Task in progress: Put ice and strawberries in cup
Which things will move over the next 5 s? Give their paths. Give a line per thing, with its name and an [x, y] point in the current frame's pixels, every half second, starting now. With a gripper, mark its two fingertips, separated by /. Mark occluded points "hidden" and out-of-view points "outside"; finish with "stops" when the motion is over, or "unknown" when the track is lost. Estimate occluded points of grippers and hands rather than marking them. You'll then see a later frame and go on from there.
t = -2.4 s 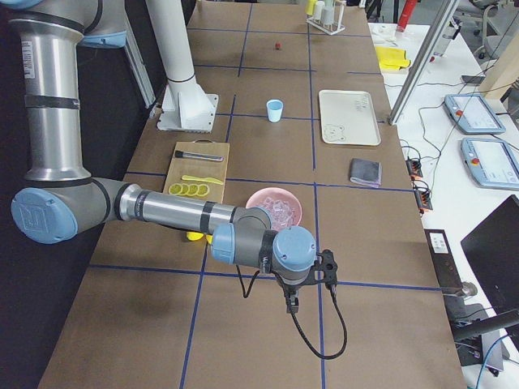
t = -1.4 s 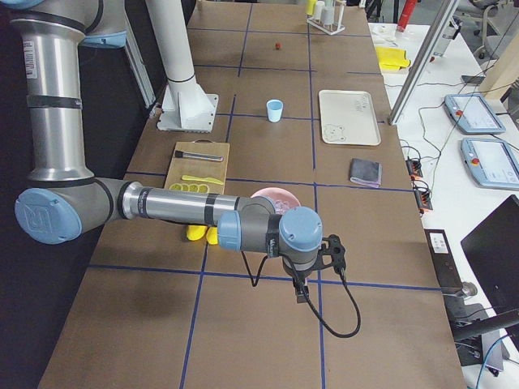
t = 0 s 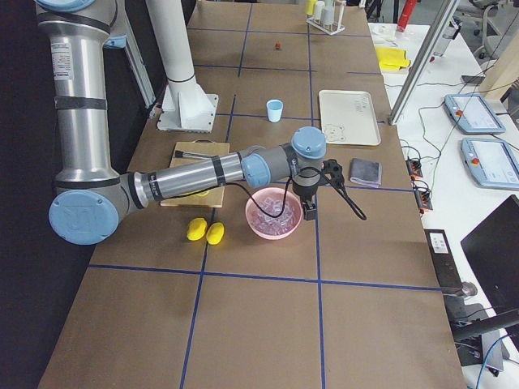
robot's right gripper: [299, 195]/[307, 218] [294, 196]/[302, 215] [288, 201]/[297, 216] [284, 208]/[292, 222] [281, 211]/[289, 224] [279, 213]/[286, 226] [278, 215]/[285, 227] [277, 216]/[284, 228] [277, 218]/[282, 228] [278, 221]/[280, 226] [279, 219]/[281, 224]

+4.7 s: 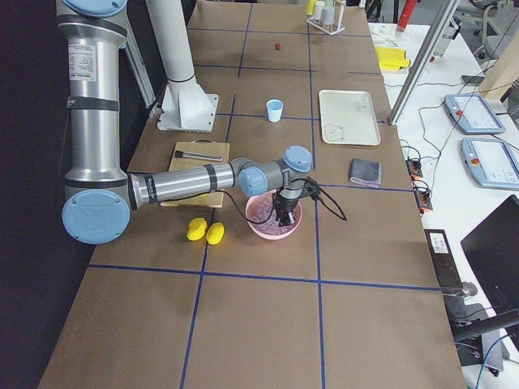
clear ice cube: [285, 224] [289, 208] [292, 192] [292, 167] [289, 133] [285, 100] [281, 97] [279, 99] [277, 101] hidden hidden
robot's right gripper: [278, 221]/[280, 225] [281, 216]/[283, 221] [281, 195]/[284, 200] [295, 159]/[297, 164] [292, 114]/[293, 119] [283, 97]/[284, 101] [278, 96]/[279, 99] [275, 98]/[276, 101] stops

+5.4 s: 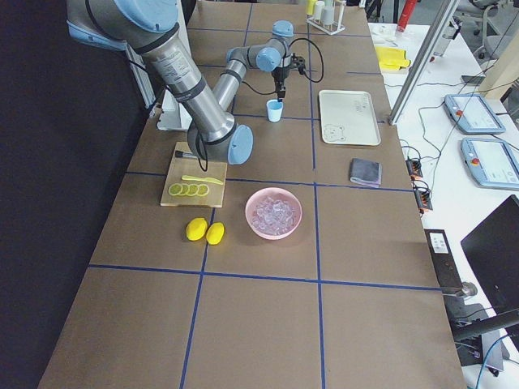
robot's right gripper: [278, 94]/[279, 101] [284, 95]/[287, 109] [286, 114]/[292, 129] [281, 142]/[291, 158] [272, 167]/[283, 183] [268, 186]/[279, 204] [269, 196]/[279, 215] [270, 202]/[280, 222] [267, 203]/[276, 222] [265, 206]/[274, 225] [264, 209]/[273, 226]

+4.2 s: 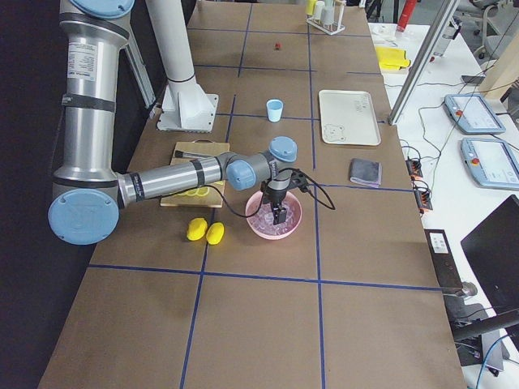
clear ice cube: [272, 220] [272, 220] [272, 220] [272, 220] [272, 220] [272, 220] [272, 220] [272, 200] [275, 173] [286, 129] [290, 102]
robot's right gripper: [266, 204]/[275, 223] [265, 207]/[274, 225] [264, 210]/[272, 226] [265, 211]/[271, 225] [265, 213]/[270, 224] [265, 216]/[269, 223] [266, 216]/[269, 220] [264, 200]/[266, 204] [272, 172]/[275, 177] [286, 124]/[287, 128] [288, 95]/[288, 99]

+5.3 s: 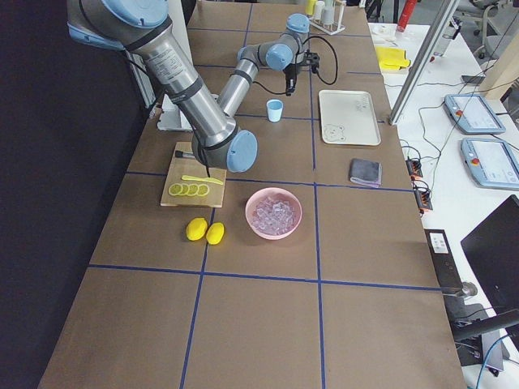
clear ice cube: [289, 95] [284, 97] [279, 99] [278, 101] [278, 101] hidden hidden hidden hidden hidden hidden
robot's right gripper: [288, 92]/[288, 96] [282, 94]/[283, 97] [277, 97]/[278, 101] [277, 99]/[277, 102] [277, 98]/[277, 103] [276, 97]/[277, 103] [282, 87]/[284, 101] [289, 95]/[292, 110] [287, 117]/[296, 132] [283, 146]/[294, 162] [282, 168]/[294, 184]

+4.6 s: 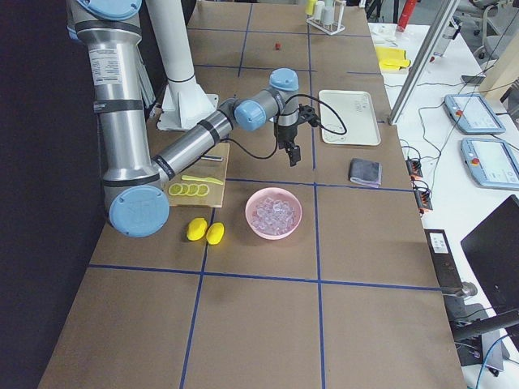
clear ice cube: [278, 213] [278, 213] [278, 213] [278, 213] [278, 213] [278, 213] [278, 213] [278, 213] [278, 213] [277, 203] [274, 187]
robot's right gripper: [282, 150]/[293, 165] [282, 170]/[294, 187] [281, 185]/[293, 202] [279, 197]/[289, 216] [278, 194]/[287, 214] [272, 196]/[281, 215] [272, 198]/[279, 215] [272, 201]/[278, 214] [272, 204]/[277, 214] [273, 206]/[276, 211] [270, 190]/[272, 195]

